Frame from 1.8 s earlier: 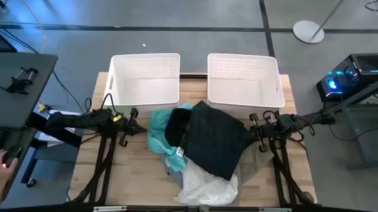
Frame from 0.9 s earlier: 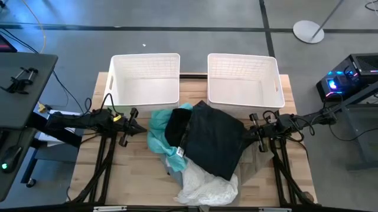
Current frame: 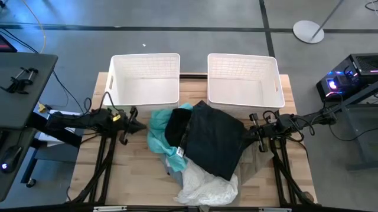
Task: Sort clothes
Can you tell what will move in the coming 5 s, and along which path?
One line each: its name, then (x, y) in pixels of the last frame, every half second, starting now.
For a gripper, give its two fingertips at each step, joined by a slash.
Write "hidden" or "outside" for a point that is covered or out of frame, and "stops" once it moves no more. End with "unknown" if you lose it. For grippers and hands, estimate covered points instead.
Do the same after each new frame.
teal garment: (165, 135) (165, 135) (165, 135) (165, 135) (165, 135) (166, 136) (167, 137) (159, 131) (149, 106) (130, 61) (119, 66)
robot's left gripper: (147, 126)/(147, 126) (141, 123)/(141, 123) (158, 136)/(158, 136) (158, 143)/(158, 143) (157, 143)/(156, 153) (159, 141)/(159, 149) (162, 140)/(162, 141) (152, 114)/(152, 115) (122, 65)/(122, 65) (90, 23)/(90, 23) (101, 35)/(101, 35)

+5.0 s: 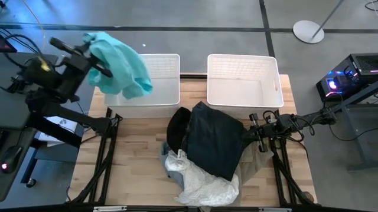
teal garment: (119, 66) (130, 75) (142, 85) (151, 92) stops
robot's left gripper: (101, 35)/(101, 35) (131, 57)/(131, 57) (154, 78)/(154, 78) (159, 93)/(159, 93) (155, 75)/(159, 82) (142, 79)/(144, 85) (141, 99)/(141, 101) (143, 104)/(143, 104) (145, 107)/(145, 107) (145, 111)/(145, 111) (145, 111)/(145, 111)
robot's right gripper: (240, 137)/(240, 137) (240, 137)/(240, 137) (240, 137)/(240, 137) (240, 137)/(240, 137) (240, 137)/(240, 137) (240, 137)/(240, 137) (240, 137)/(240, 137) (240, 137)/(240, 137) (240, 137)/(240, 137) (240, 135)/(240, 135) (260, 121)/(260, 121)

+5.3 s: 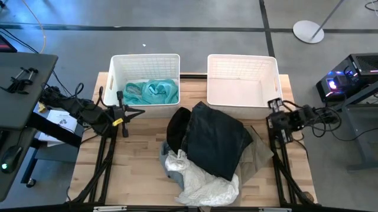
dark navy jeans: (216, 140) (216, 140) (216, 140) (215, 140) (215, 140) (215, 134) (219, 103) (233, 51) (239, 64) (245, 77) (241, 86)
robot's right gripper: (270, 122)/(270, 122) (222, 125)/(222, 124) (209, 157)/(211, 143) (202, 165)/(205, 151) (206, 157)/(206, 154) (204, 134)/(204, 134) (232, 60)/(233, 60) outside (267, 24)/(267, 24) (239, 45)/(239, 44) (230, 86)/(230, 86)

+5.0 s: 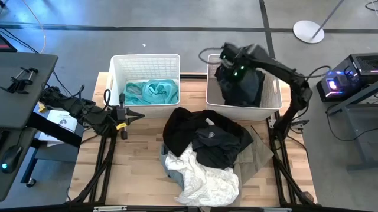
black drawstring shorts: (217, 144) (217, 144) (217, 144) (217, 144) (217, 144) (217, 144) (217, 145) (213, 139) (199, 107) (216, 74) (242, 71)
robot's left gripper: (145, 116)/(145, 116) (145, 116)/(145, 116) (145, 116)/(145, 116) (145, 116)/(145, 116) (146, 117)/(146, 117) (150, 119)/(150, 119) stops
robot's right gripper: (230, 86)/(230, 86) (231, 103)/(231, 103) (228, 100)/(230, 98) (227, 87)/(231, 83) (216, 133)/(218, 126) (208, 154)/(209, 146) (211, 141)/(213, 131) (210, 147)/(210, 146) (211, 108)/(211, 108) (246, 42)/(247, 42) (254, 45)/(255, 44)

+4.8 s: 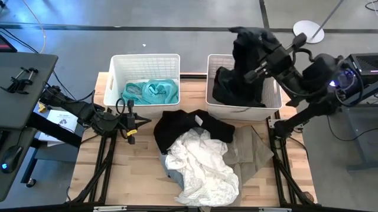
black drawstring shorts: (245, 65) (236, 79) (235, 87) stops
robot's right gripper: (255, 39)/(255, 38) (257, 54)/(257, 54) (246, 65)/(246, 64) (230, 79)/(230, 79) (233, 92)/(233, 91) (229, 99)/(230, 98) (230, 88)/(233, 84) (234, 107)/(237, 103) (241, 110)/(245, 107) (240, 102)/(240, 102) (246, 82)/(246, 82)

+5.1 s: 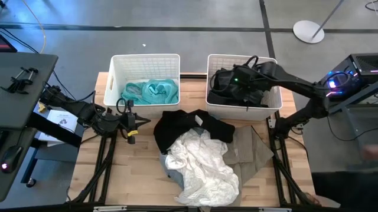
black garment with white tag: (189, 127) (189, 127) (189, 127) (189, 127) (189, 127) (189, 127) (189, 124) (190, 118) (198, 99) (227, 80) (246, 73)
robot's right gripper: (247, 83)/(247, 83) (233, 93)/(233, 93) (235, 92)/(238, 90) (230, 88)/(233, 85) (215, 136)/(217, 132) (218, 138)/(221, 131) (215, 138)/(217, 132) (214, 119)/(214, 119) (224, 71)/(225, 70) outside outside

